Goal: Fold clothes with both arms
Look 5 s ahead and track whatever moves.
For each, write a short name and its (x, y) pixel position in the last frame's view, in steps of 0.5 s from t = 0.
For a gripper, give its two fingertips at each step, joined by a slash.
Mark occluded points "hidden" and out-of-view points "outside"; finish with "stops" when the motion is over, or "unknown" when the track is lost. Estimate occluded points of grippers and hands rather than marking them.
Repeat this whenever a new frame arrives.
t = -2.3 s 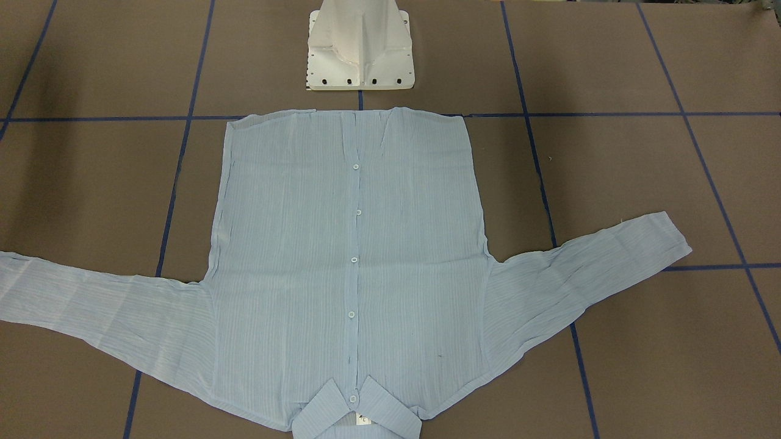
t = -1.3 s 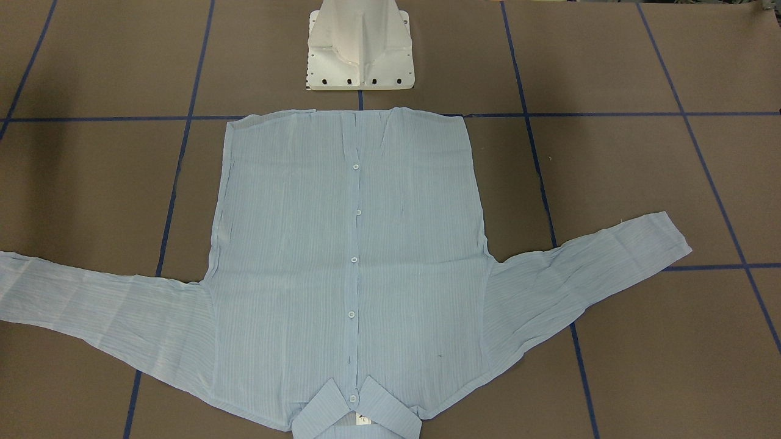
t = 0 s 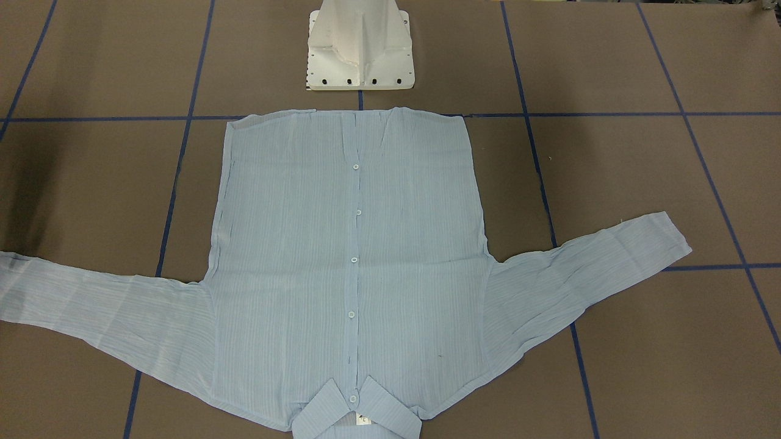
light blue button-up shirt: (347, 278) (347, 278) (347, 278) (347, 278) (350, 278) (354, 278) (358, 278) (366, 276) (375, 274) stops
robot's right gripper: outside outside outside outside outside (3, 280)/(3, 280) (54, 293)/(54, 293) (194, 291)/(193, 291) (318, 287)/(317, 287) (387, 264)/(386, 264) (414, 255)/(409, 258)

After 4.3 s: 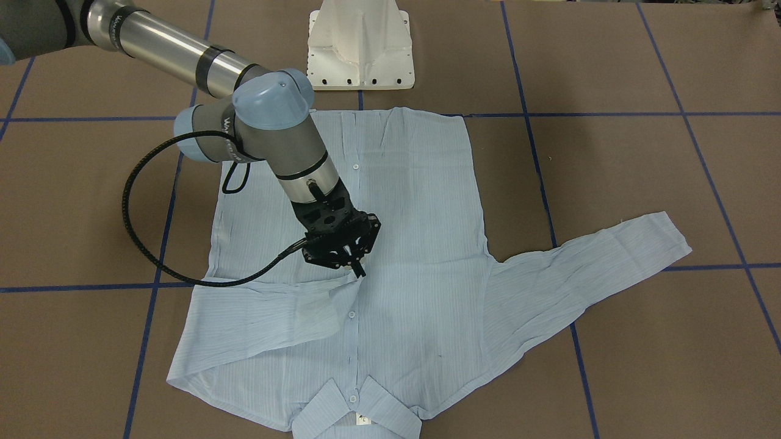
robot's left gripper: outside outside outside outside outside outside/(772, 169) (778, 197)/(730, 185) (749, 212)/(706, 202) (736, 218)/(694, 210) (735, 223)/(693, 216) (717, 237)/(681, 235)
robot's right gripper: (359, 276)/(359, 276) (402, 258)/(402, 258) (440, 249)/(415, 259) (432, 253)/(386, 264) (352, 280)/(300, 285) (214, 284)/(155, 296) (93, 244)/(27, 258) outside outside outside outside

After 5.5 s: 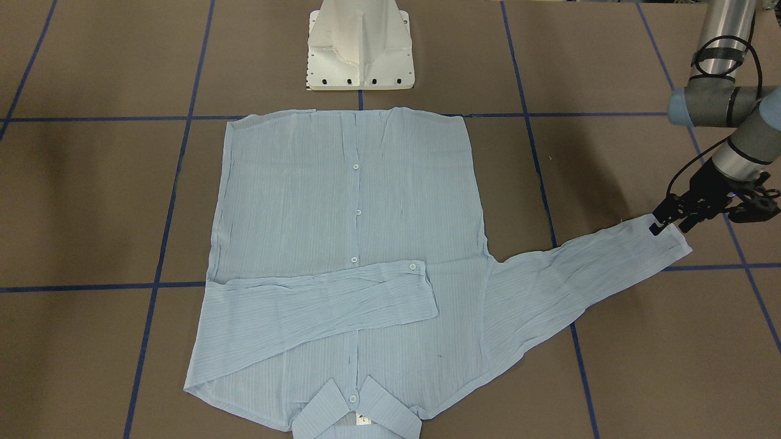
light blue button-up shirt: (379, 273) (379, 273) (379, 273) (379, 272) (375, 273) (368, 274) (359, 274) (350, 273) stops
robot's left gripper: (680, 231)/(652, 233) (672, 225)/(645, 226) (669, 221)/(644, 222) (655, 216)/(653, 216) (633, 213)/(632, 213) (571, 240)/(569, 240) (459, 257)/(457, 257) (382, 260)/(380, 261) (339, 241)/(337, 241) (318, 223)/(317, 223) (322, 218)/(291, 214)

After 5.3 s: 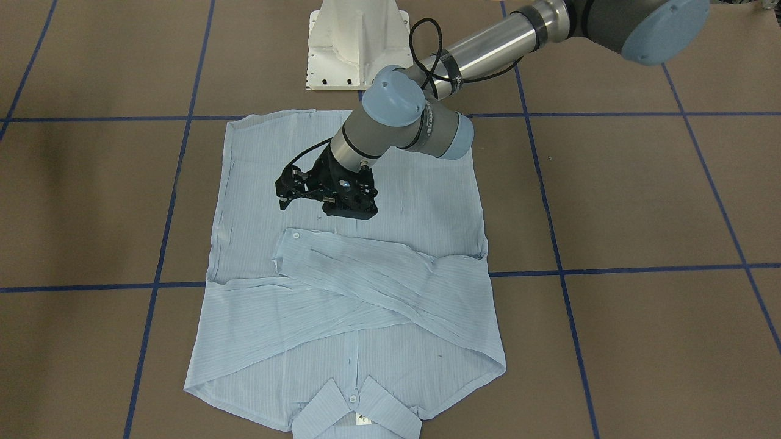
robot's left gripper: (326, 213)/(284, 207) (363, 200)/(322, 195) (428, 165)/(388, 157) (472, 142)/(434, 134) (475, 130)/(440, 124) (472, 122)/(439, 121) (464, 124)/(446, 124) (465, 125)/(449, 125) (463, 125)/(450, 125) (455, 123)/(455, 123) (453, 121)/(453, 121)
robot's right gripper: outside (6, 166)/outside (98, 159)/(47, 167) (170, 140)/(123, 142) (208, 127)/(166, 127) (217, 121)/(177, 121) (217, 120)/(178, 121) (217, 121)/(177, 121) (215, 122)/(176, 122) (223, 122)/(185, 121) (244, 132)/(209, 131)

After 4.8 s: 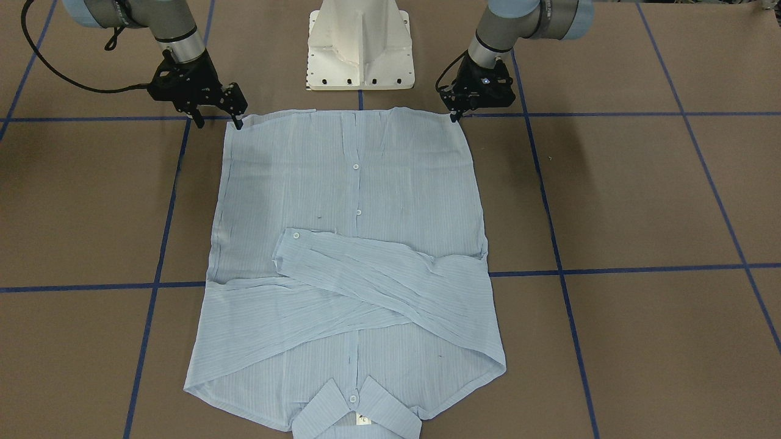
light blue button-up shirt: (347, 273) (347, 273) (347, 273) (347, 272) (345, 256) (339, 204) (337, 196) (337, 218) (337, 241) stops
robot's left gripper: (453, 121)/(453, 121) (453, 120)/(453, 120) (453, 120)/(453, 120) (453, 120)/(453, 120) (451, 109)/(451, 109) (449, 42)/(449, 42) (451, 36)/(451, 36) (461, 108)/(461, 108) (471, 178)/(471, 178) (466, 239)/(466, 239) (471, 258)/(471, 258)
robot's right gripper: (239, 129)/(203, 128) (246, 133)/(215, 132) (245, 131)/(222, 131) (234, 132)/(233, 132) (230, 109)/(230, 109) (218, 34)/(218, 34) (206, 36)/(206, 36) (206, 112)/(205, 112) (197, 185)/(197, 185) (204, 245)/(203, 245) (194, 268)/(194, 268)

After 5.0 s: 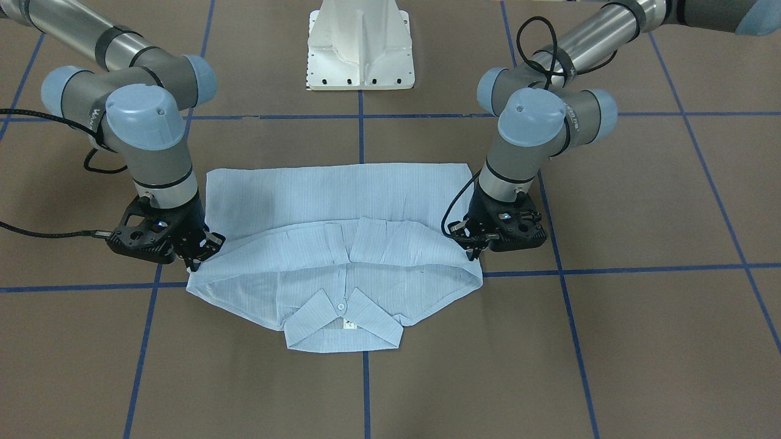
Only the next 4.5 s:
robot's left gripper: (471, 258)/(471, 258) (475, 263)/(475, 263) (477, 263)/(477, 263) (491, 253)/(469, 254) (510, 206)/(468, 197) (508, 186)/(467, 176) (488, 171)/(450, 165) (477, 169)/(443, 166) (475, 172)/(443, 170) (463, 170)/(443, 168)
robot's right gripper: (194, 268)/(194, 268) (183, 274)/(183, 274) (179, 272)/(179, 272) (189, 273)/(168, 268) (212, 262)/(162, 257) (174, 257)/(119, 263) (142, 259)/(85, 269) stops

